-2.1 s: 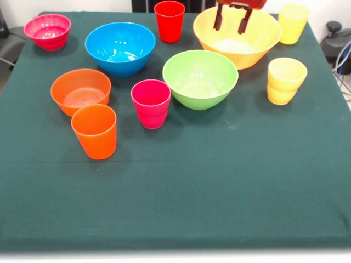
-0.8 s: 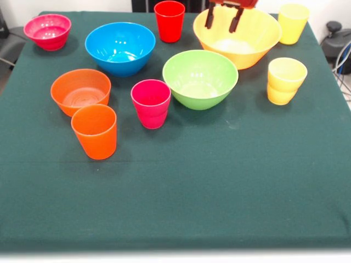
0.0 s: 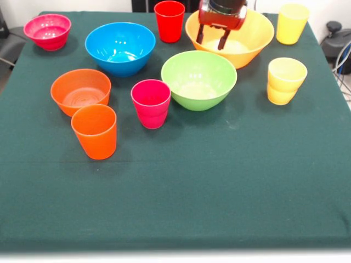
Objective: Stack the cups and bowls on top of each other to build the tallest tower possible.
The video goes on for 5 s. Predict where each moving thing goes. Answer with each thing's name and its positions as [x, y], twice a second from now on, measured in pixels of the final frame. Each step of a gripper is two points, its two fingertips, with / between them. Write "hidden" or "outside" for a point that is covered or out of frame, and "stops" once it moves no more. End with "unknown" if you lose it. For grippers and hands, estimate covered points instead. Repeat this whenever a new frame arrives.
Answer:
large yellow bowl: [230, 36] [222, 34] stops
red robot gripper: [199, 43]/[220, 49] [196, 47]/[217, 52] [196, 47]/[218, 52] [201, 45]/[225, 50] [217, 39]/[241, 44] [224, 37]/[248, 42] [226, 37]/[250, 42] [225, 39]/[248, 44] [223, 41]/[245, 46] [224, 41]/[246, 47] [227, 40]/[249, 45]

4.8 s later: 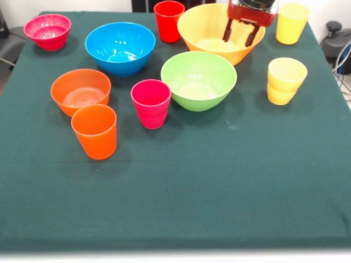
large yellow bowl: [222, 34] [222, 34] [222, 34] [223, 34] [228, 35] [232, 35] [234, 36] stops
red robot gripper: [225, 41]/[247, 46] [229, 37]/[252, 43] [231, 36]/[255, 41] [233, 36]/[257, 42] [238, 39]/[262, 44] [243, 41]/[268, 47] [249, 32]/[275, 37] [251, 28]/[277, 34] [251, 29]/[276, 34] [252, 30]/[277, 35] [253, 34]/[278, 39]

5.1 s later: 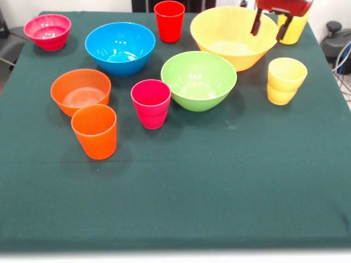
red robot gripper: [253, 35]/[279, 41] [256, 37]/[280, 42] [257, 38]/[282, 43] [258, 39]/[283, 44] [259, 43]/[284, 49] [254, 49]/[278, 55] [251, 50]/[275, 56] [251, 50]/[274, 56] [251, 50]/[274, 56] [250, 51]/[273, 56] [248, 51]/[270, 57]

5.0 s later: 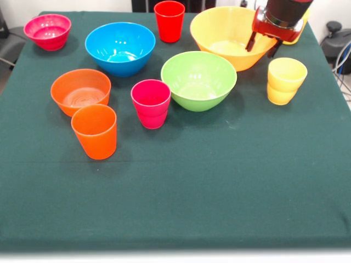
large yellow bowl: [235, 37] [235, 37] [228, 36] [225, 35] [226, 35] [230, 35] [239, 31] [243, 21] [240, 10] [226, 6] [206, 5]
red robot gripper: [248, 51]/[270, 57] [248, 51]/[270, 57] [253, 51]/[264, 55] [253, 50]/[259, 54] [254, 50]/[260, 53] [260, 45]/[267, 49] [272, 34]/[280, 38] [281, 16]/[289, 20] [280, 4]/[288, 7] [265, 1]/[273, 2] [244, 0]/[251, 1]

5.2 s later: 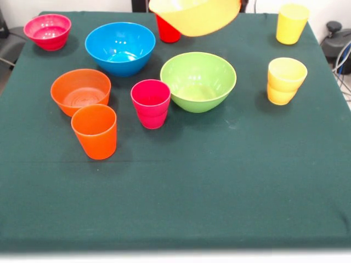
large yellow bowl: [196, 5] [198, 11] [200, 16] [196, 20] [192, 23] [191, 24] [188, 27] [183, 28] [183, 29] [183, 31] [184, 32]
red robot gripper: [234, 0]/[241, 2] [237, 7]/[245, 10] [239, 11]/[246, 14] [234, 16]/[241, 19] [229, 19]/[236, 22] [228, 22]/[235, 25] [223, 32]/[230, 35] [217, 39]/[223, 42] [218, 39]/[225, 41] [222, 31]/[230, 34] [226, 26]/[235, 29]

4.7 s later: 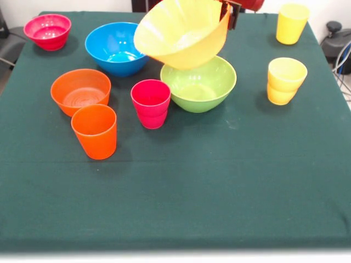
large yellow bowl: [183, 33] [185, 32] [185, 33] [186, 34] [188, 35] [190, 36] [186, 39] [184, 41] [187, 42] [187, 46] [189, 43]
red robot gripper: [223, 27]/[232, 30] [227, 25]/[236, 28] [228, 27]/[237, 30] [229, 28]/[237, 31] [230, 29]/[239, 32] [230, 33]/[239, 35] [225, 39]/[234, 41] [222, 41]/[231, 44] [226, 42]/[236, 44] [228, 46]/[238, 48] [231, 41]/[241, 44]

